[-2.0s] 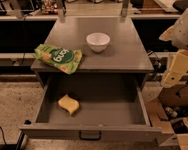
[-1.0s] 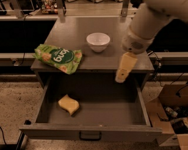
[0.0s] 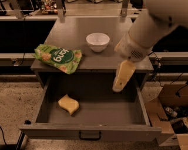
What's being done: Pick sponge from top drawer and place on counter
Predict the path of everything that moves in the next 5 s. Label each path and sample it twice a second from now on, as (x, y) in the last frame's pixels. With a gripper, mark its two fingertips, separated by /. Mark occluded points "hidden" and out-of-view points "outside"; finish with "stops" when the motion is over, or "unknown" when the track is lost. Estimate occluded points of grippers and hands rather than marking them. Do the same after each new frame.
robot gripper: (116, 90)/(115, 50) (93, 102)/(92, 71) (84, 108)/(85, 71) (82, 110)/(85, 65) (76, 109)/(80, 69) (75, 108)/(79, 75) (74, 106)/(77, 82) (72, 105)/(75, 87) (69, 107)/(74, 88) (67, 108)/(73, 91) (67, 107)/(72, 94)

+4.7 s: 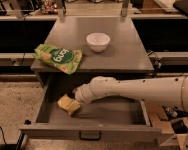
yellow sponge: (68, 104) (69, 103) (74, 100) (80, 99) (87, 95) (93, 93) (101, 85) (107, 74) (113, 65) (117, 60) (118, 57)
robot gripper: (67, 109)/(73, 92) (67, 107)/(71, 95) (72, 103)/(76, 95) (80, 98)/(81, 92) (86, 92)/(86, 88) (92, 90)/(91, 85) (100, 81)/(99, 77) (107, 70)/(106, 67) (113, 61)/(112, 58) (118, 57)/(117, 54) (120, 54)/(120, 51)

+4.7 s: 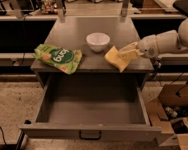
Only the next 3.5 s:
yellow sponge: (118, 59) (119, 56) (120, 54) (119, 56) (118, 59) stops
robot gripper: (120, 55)/(119, 52) (121, 53)/(120, 50) (122, 51)/(122, 48) (120, 53)/(123, 48) (117, 55)/(129, 45) (120, 58)/(129, 41) (122, 60)/(129, 37) (124, 61)/(129, 35)

